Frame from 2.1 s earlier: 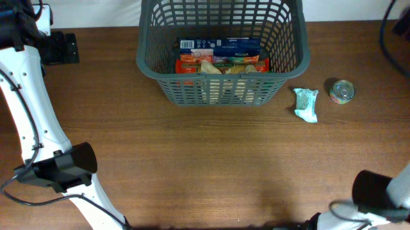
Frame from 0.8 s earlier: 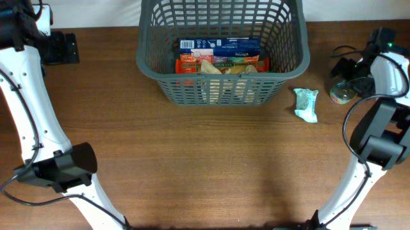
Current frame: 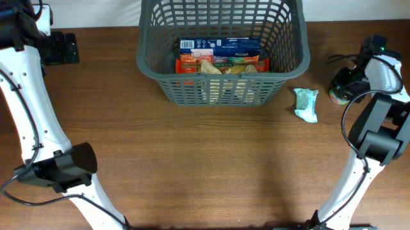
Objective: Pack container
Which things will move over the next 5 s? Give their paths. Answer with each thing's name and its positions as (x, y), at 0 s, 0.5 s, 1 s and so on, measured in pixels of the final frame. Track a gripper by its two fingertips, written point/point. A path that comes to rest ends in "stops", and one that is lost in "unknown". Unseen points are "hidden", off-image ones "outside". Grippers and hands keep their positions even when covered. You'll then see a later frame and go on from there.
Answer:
small round tin can: (341, 93) (359, 57) (314, 25) hidden hidden hidden (238, 68) stops
robot's right gripper: (332, 90)/(347, 99) (347, 61)/(364, 72) (304, 10)/(330, 12) (229, 34)/(250, 28) (227, 64)/(245, 59) (227, 77)/(246, 71) (227, 32)/(261, 20) (394, 8)/outside (322, 78)/(348, 92) (296, 102)/(321, 111) (301, 105)/(316, 110)

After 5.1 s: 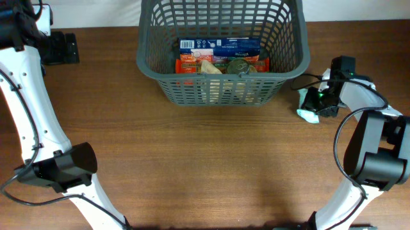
light teal packet: (308, 105) (319, 98) (347, 22) (250, 30) (202, 52) (188, 84) stops
robot's right gripper: (304, 108)/(312, 111) (318, 100)/(319, 100) (339, 13)/(340, 13) (231, 30)/(231, 30) (195, 63)/(195, 63) (187, 76)/(204, 61) outside (376, 14)/outside (376, 29)/outside (383, 30)/outside outside

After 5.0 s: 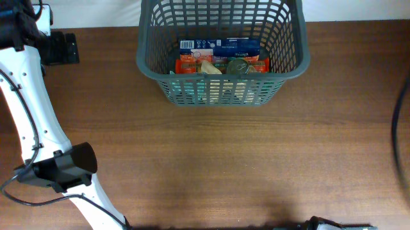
robot's left gripper: (33, 59)/(74, 55) (33, 59)/(74, 55) (33, 59)/(74, 55) (33, 59)/(74, 55) (33, 59)/(74, 55) (69, 64)/(112, 68) (32, 67)/(89, 65) (63, 127)/(110, 122) (85, 139)/(124, 134) (95, 144)/(131, 140) (95, 144)/(131, 140)
robot's right gripper: outside (325, 139)/(369, 141) (294, 149)/(327, 150) (290, 152)/(322, 153) stops

